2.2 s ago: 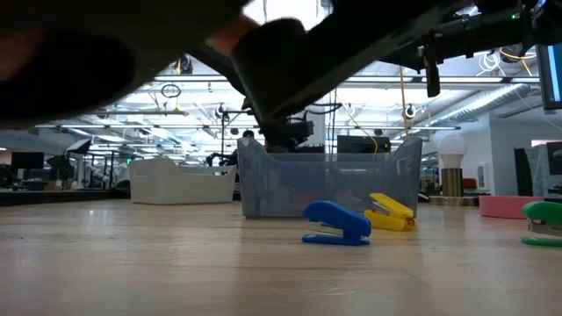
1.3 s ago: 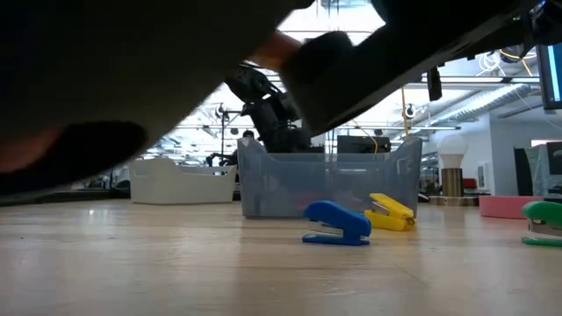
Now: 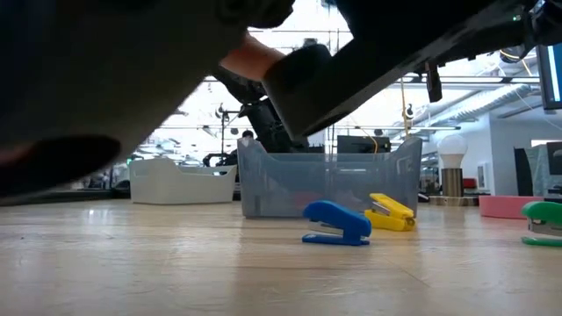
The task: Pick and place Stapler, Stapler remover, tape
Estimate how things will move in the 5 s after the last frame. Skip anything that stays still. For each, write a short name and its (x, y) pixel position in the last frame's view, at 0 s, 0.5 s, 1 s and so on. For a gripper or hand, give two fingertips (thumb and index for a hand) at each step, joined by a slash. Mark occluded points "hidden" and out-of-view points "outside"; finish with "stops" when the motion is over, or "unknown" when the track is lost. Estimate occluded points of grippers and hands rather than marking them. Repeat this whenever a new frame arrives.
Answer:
human hand: (44, 158)/(299, 86) (129, 137)/(340, 63) (118, 135)/(352, 62) (121, 156)/(350, 76) (138, 159)/(356, 76) (156, 102)/(393, 27) (135, 142)/(394, 48) (155, 143)/(392, 48) (187, 156)/(421, 61) (211, 180)/(435, 92) outside
robot's left gripper: (303, 183)/(294, 189) (310, 178)/(303, 184) (301, 185)/(289, 191) (303, 184)/(291, 191) (301, 190)/(288, 197) (307, 181)/(294, 188) (303, 183)/(289, 190) (298, 187)/(284, 194) (305, 185)/(291, 192) (306, 195)/(293, 202) (305, 195)/(292, 202)
robot's right gripper: (376, 64)/(376, 65) (376, 67)/(376, 68) (376, 68)/(376, 68) (376, 68)/(376, 68) (377, 70)/(377, 71) (378, 76)/(378, 77) (378, 76)/(378, 76) (378, 75)/(378, 76) (378, 76)/(378, 76) (378, 79)/(378, 80) (379, 84)/(379, 84)

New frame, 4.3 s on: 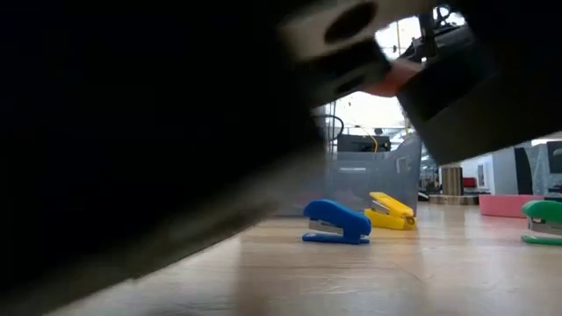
red staple remover: (305, 198) hidden hidden hidden (286, 103) (245, 55) hidden hidden hidden hidden hidden
robot's left gripper: (307, 195)/(293, 202) (305, 195)/(292, 202) (304, 196)/(292, 202) (303, 193)/(301, 195) (290, 100)/(289, 101) (222, 31)/(224, 30) outside outside outside outside outside
robot's right gripper: (378, 77)/(378, 77) (379, 83)/(379, 83) (379, 84)/(379, 84) (379, 83)/(379, 83) (378, 78)/(378, 78) (376, 64)/(376, 64) stops

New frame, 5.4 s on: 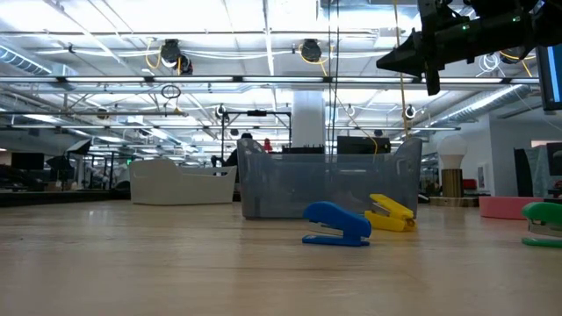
robot's left gripper: outside outside outside outside outside outside outside outside (158, 16)/outside (177, 35)/(190, 9) (176, 38)/(189, 12)
robot's right gripper: (376, 65)/(376, 66) (376, 65)/(376, 66) (376, 65)/(376, 65) (376, 65)/(376, 65) (376, 65)/(376, 65) (376, 65)/(376, 65) (381, 77)/(381, 77) (428, 87)/(427, 87) (516, 113)/(516, 113) (527, 146)/(521, 148) (549, 173)/(517, 176)

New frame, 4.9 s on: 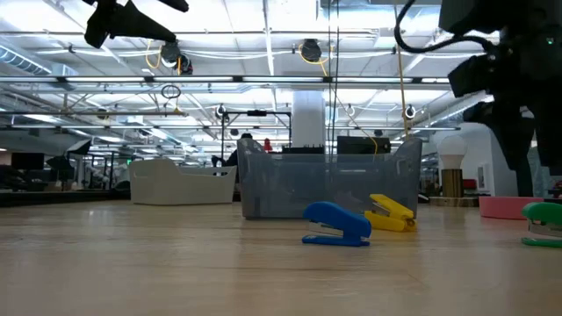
pink tape roll: (511, 207) (511, 207) (514, 207) (437, 95) hidden hidden (279, 0) (265, 2) (260, 11) (232, 60) hidden
robot's left gripper: (177, 37)/(190, 10) (176, 38)/(189, 12) (176, 39)/(189, 12) (188, 29)/outside outside outside outside outside outside (252, 62)/(254, 58) (145, 78)/(149, 73)
robot's right gripper: (547, 166)/(518, 170) (544, 200)/(514, 200) (526, 217)/(520, 217) (440, 91)/(437, 95) outside outside outside outside outside (292, 39)/(287, 72) (314, 14)/(307, 47)

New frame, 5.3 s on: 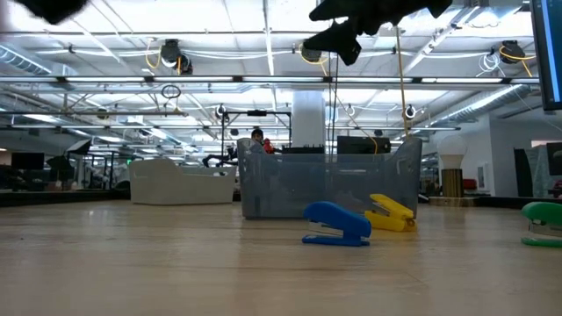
robot's left gripper: outside outside outside outside outside outside (104, 55)/(126, 12) (174, 58)/(190, 30) (182, 68)/(199, 48) stops
robot's right gripper: (310, 21)/(306, 47) (309, 23)/(305, 49) (309, 23)/(306, 49) (309, 23)/(306, 49) (309, 23)/(306, 49) (348, 52)/(342, 76) (476, 83)/(471, 105) outside outside outside outside/(560, 202)

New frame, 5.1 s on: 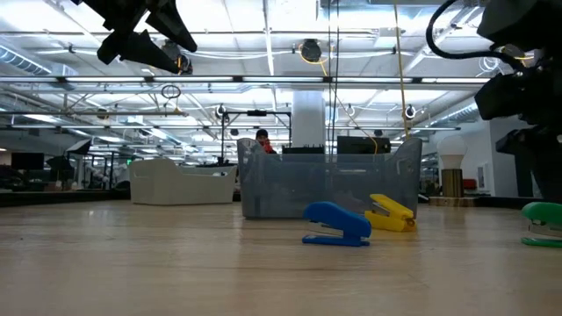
green staple remover: hidden hidden hidden hidden (461, 118) (354, 41) (334, 29) (315, 18) (303, 10) stops
robot's left gripper: (182, 70)/(199, 52) (182, 70)/(199, 52) (183, 72)/(200, 55) (183, 72)/(200, 57) (203, 59)/(218, 34) (267, 5)/outside (297, 16)/outside (300, 20)/outside (301, 22)/outside (301, 13)/outside (301, 9)/outside
robot's right gripper: outside/(558, 202) outside outside outside (452, 117)/(449, 122) (334, 15)/(333, 22) (310, 0)/(309, 9) outside/(298, 7) (296, 5)/(295, 14) stops

